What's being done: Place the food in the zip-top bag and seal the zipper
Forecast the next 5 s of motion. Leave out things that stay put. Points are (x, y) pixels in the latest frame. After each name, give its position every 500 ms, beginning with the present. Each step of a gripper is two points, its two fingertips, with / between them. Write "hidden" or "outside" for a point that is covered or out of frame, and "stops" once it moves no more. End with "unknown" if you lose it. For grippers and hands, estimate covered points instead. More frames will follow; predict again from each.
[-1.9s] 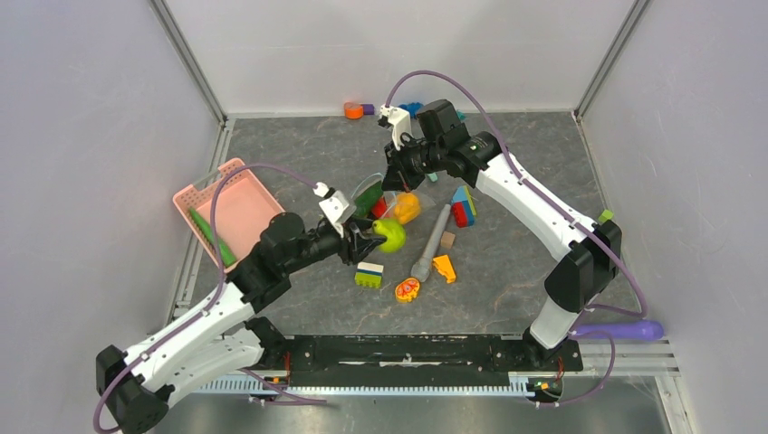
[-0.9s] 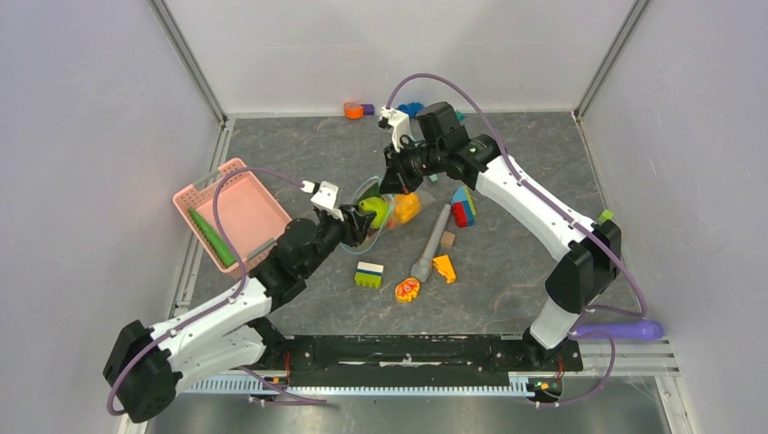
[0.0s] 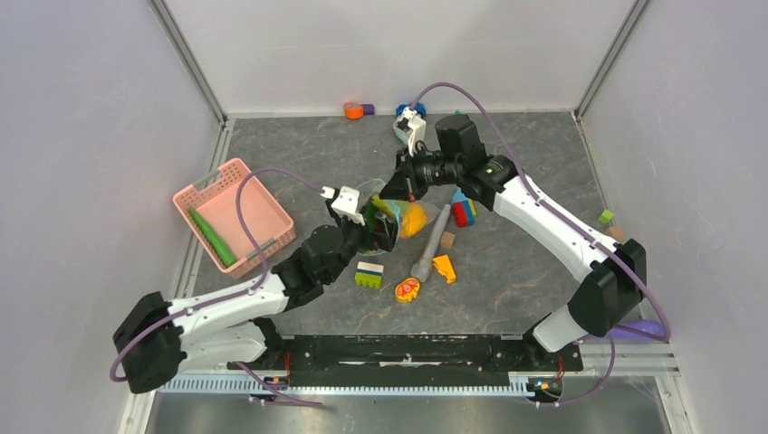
light green pear: (383, 206) (386, 199) (387, 186) (389, 181) stops
long green vegetable: (212, 237) (212, 237) (212, 237) (212, 237) (212, 237) hidden hidden (221, 233) (231, 223) (257, 196) (346, 168)
clear zip-top bag: (389, 216) (388, 212) (388, 207) (386, 204) (388, 198) stops
yellow bell pepper: (413, 219) (409, 222) (403, 201) (405, 192) stops
dark green vegetable: (368, 228) (365, 223) (380, 223) (380, 222) (378, 216) (388, 215) stops
red-orange carrot: hidden (380, 221) (391, 207) (392, 203) (391, 200) (397, 198) stops
orange fruit: hidden (360, 234) (365, 226) (365, 222) (364, 217) stops
robot's left gripper: (369, 207)/(400, 217) (323, 214)/(355, 217) (271, 241)/(306, 226) (283, 235)/(314, 221) (252, 222)/(281, 206) (216, 234)/(240, 216) (217, 249)/(237, 230) (224, 247)/(242, 229) (238, 234)/(244, 228) (237, 197)/(243, 190) (354, 185)/(360, 188)
robot's right gripper: (381, 194)/(381, 194) (388, 180)/(388, 180) (394, 166)/(394, 166) (395, 162)/(395, 162) (396, 157)/(396, 157) (402, 155)/(402, 155) (404, 153)/(404, 153) (407, 152)/(407, 152) (408, 153)/(408, 153) (408, 153)/(408, 153) (405, 158)/(405, 158)

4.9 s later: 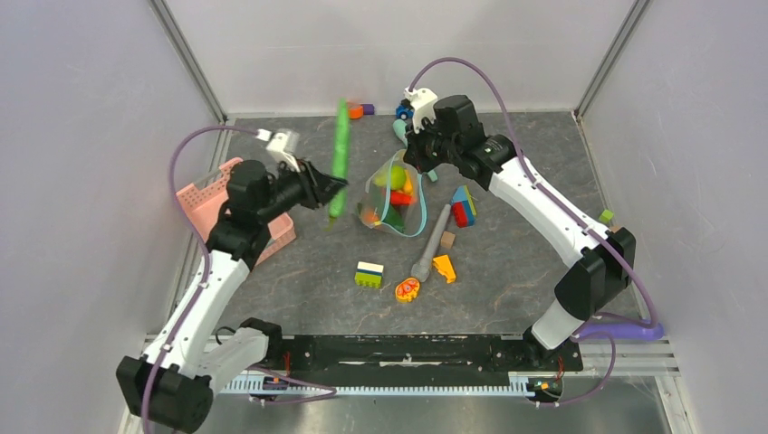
light green pear: (392, 177) (395, 177) (391, 177) (385, 181) (379, 192) (378, 192) (379, 189) (380, 184) (382, 187) (386, 199) (393, 207)
long green vegetable: (340, 159) (374, 203) (375, 223) (377, 231) (379, 231) (377, 227) (375, 225) (375, 222) (377, 220) (377, 219) (391, 225)
clear zip-top bag: (392, 197) (395, 197) (392, 197) (386, 201) (380, 214) (378, 218) (376, 217) (376, 213) (374, 214) (379, 216) (386, 216)
yellow bell pepper: (404, 186) (407, 187) (405, 190) (405, 194) (404, 203) hidden hidden (390, 180) (397, 196) (406, 212) (409, 234)
dark green vegetable: (392, 216) (392, 216) (390, 217) (388, 219) hidden hidden hidden hidden hidden (358, 228) (359, 225)
red-orange carrot: (401, 198) (401, 198) (398, 199) (390, 204) (376, 216) (371, 220) (370, 220) (370, 217) (368, 217) (372, 222) (375, 231)
orange fruit: (370, 217) (371, 217) (368, 218) (365, 223) (362, 235) (357, 237) (353, 234) (353, 229) (349, 221) hidden hidden
robot's left gripper: (335, 178)/(342, 179) (371, 221)/(376, 221) (368, 252)/(372, 249) (372, 242)/(378, 239) (380, 238)/(385, 234) (376, 226)/(383, 224) (373, 220)/(380, 218) (371, 217)/(380, 215) (375, 210)/(387, 207) (358, 215)/(389, 207) (347, 216)/(377, 214)
robot's right gripper: (406, 157)/(406, 157) (410, 152)/(410, 152) (405, 152)/(405, 152) (397, 163)/(397, 163) (377, 183)/(377, 183) (368, 196)/(368, 196) (371, 194)/(371, 194) (371, 194)/(371, 194) (378, 195)/(378, 195) (380, 188)/(380, 188) (380, 186)/(380, 186)

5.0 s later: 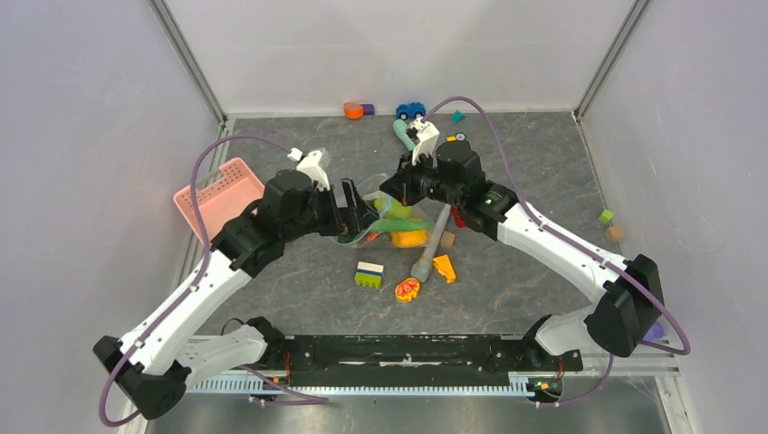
light green pear: (394, 207) (392, 199) (394, 200) (396, 197) (384, 194) (373, 202) (370, 200) stops
long green vegetable: (392, 225) (395, 218) (398, 220) (396, 219) (378, 215) (368, 218) (366, 214) (367, 215) (368, 219) (367, 217) (365, 211)
clear zip-top bag: (386, 216) (391, 213) (393, 215) (392, 212) (381, 206) (368, 208) (365, 207) (366, 209) (370, 214) (368, 214) (363, 210)
yellow bell pepper: (409, 236) (415, 224) (416, 222) (417, 220) (405, 219) (382, 233) (380, 233) (381, 234) (381, 236) (381, 233) (379, 229)
dark green vegetable: (359, 224) (367, 217) (371, 217) (369, 211) (360, 206) (353, 211) stops
red-orange carrot: (376, 231) (384, 219) (385, 218) (385, 215) (378, 215) (372, 229) (370, 228) (370, 229) (372, 231) (374, 228) (375, 223)
orange fruit: hidden hidden hidden (359, 216) (351, 215) (340, 228) stops
robot's left gripper: (347, 216)/(377, 215) (330, 217)/(362, 216) (328, 223)/(361, 220) (326, 226)/(348, 222) (343, 216)/(343, 216) (347, 212)/(347, 212) (344, 207)/(344, 207) stops
robot's right gripper: (382, 186)/(382, 186) (396, 181)/(396, 181) (400, 185)/(400, 185) (404, 185)/(404, 185) (402, 173)/(402, 173) (400, 179)/(408, 173) (387, 185)/(391, 157) (358, 223)/(353, 197) (351, 215)/(351, 210) (352, 212)/(352, 212) (368, 186)/(368, 186)

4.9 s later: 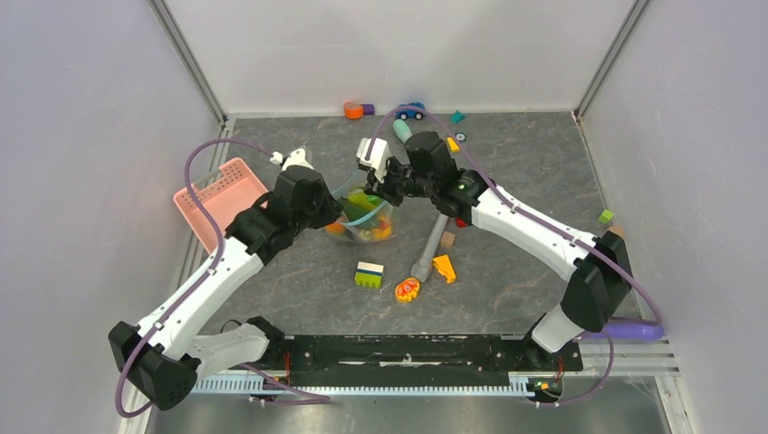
yellow bell pepper: (379, 229) (381, 228) (384, 226) (387, 225) (390, 223) (391, 224) stops
dark green vegetable: (352, 210) (357, 212) (358, 210) (359, 208) (362, 208) (363, 211) (365, 212) (366, 216) stops
orange fruit: (336, 225) (336, 225) (337, 223) (340, 221) (343, 219) (344, 220) (344, 221) (344, 223) (345, 224) (348, 227) (351, 236)
robot's left gripper: (341, 206)/(341, 206) (348, 203)/(350, 203) (305, 201)/(337, 194) (268, 207)/(296, 192) (316, 197)/(334, 201) (331, 195)/(341, 202) (334, 196)/(342, 202) (337, 194)/(342, 200) (342, 197)/(342, 197) (344, 197)/(344, 197) (350, 198)/(350, 198)
robot's right gripper: (367, 187)/(367, 187) (353, 196)/(353, 196) (350, 194)/(350, 194) (353, 189)/(353, 189) (354, 190)/(354, 190) (353, 194)/(353, 194) (351, 195)/(351, 195) (352, 199)/(352, 199) (351, 202)/(351, 202) (362, 211)/(366, 192) (362, 210)/(365, 172)

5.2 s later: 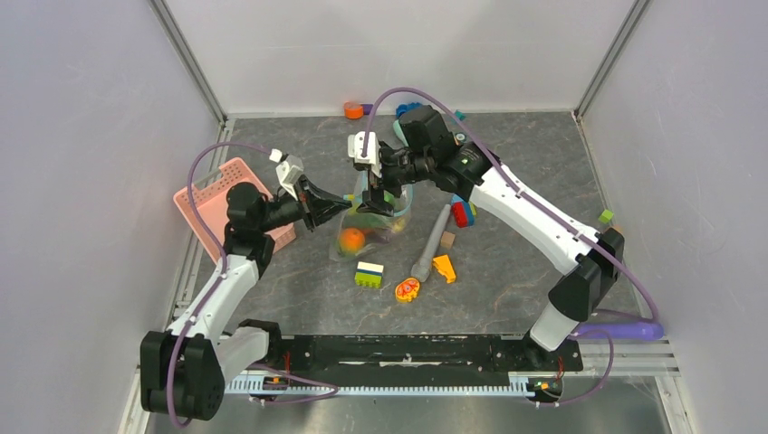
robot's right gripper: (357, 208)/(357, 170) (352, 209)/(349, 184) (346, 203)/(346, 200) (346, 199)/(346, 199) (355, 190)/(355, 190) (359, 191)/(359, 191) (350, 196)/(350, 196) (348, 197)/(349, 189) (383, 193)/(390, 170) (408, 197)/(415, 177) (396, 206)/(398, 193)

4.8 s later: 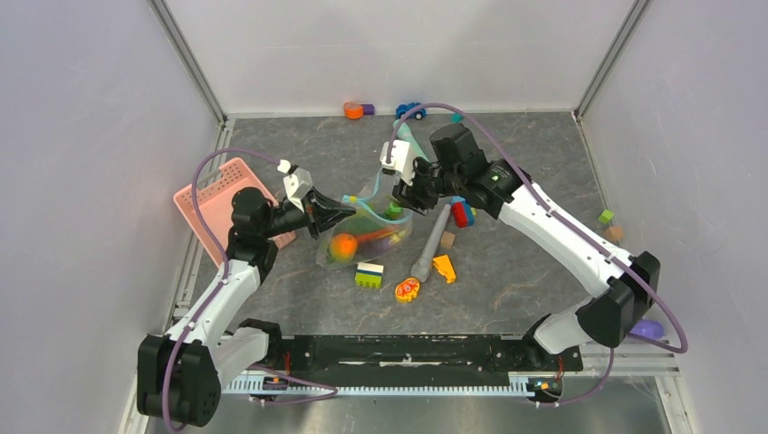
robot's right gripper: (399, 203)/(403, 184) (387, 205)/(387, 203) (360, 215)/(360, 215) (366, 212)/(366, 212) (368, 209)/(368, 209) (356, 209)/(356, 208) (365, 216)/(368, 198) (369, 200)/(376, 167) (343, 203)/(345, 176) (342, 204)/(342, 194) (346, 203)/(346, 203)

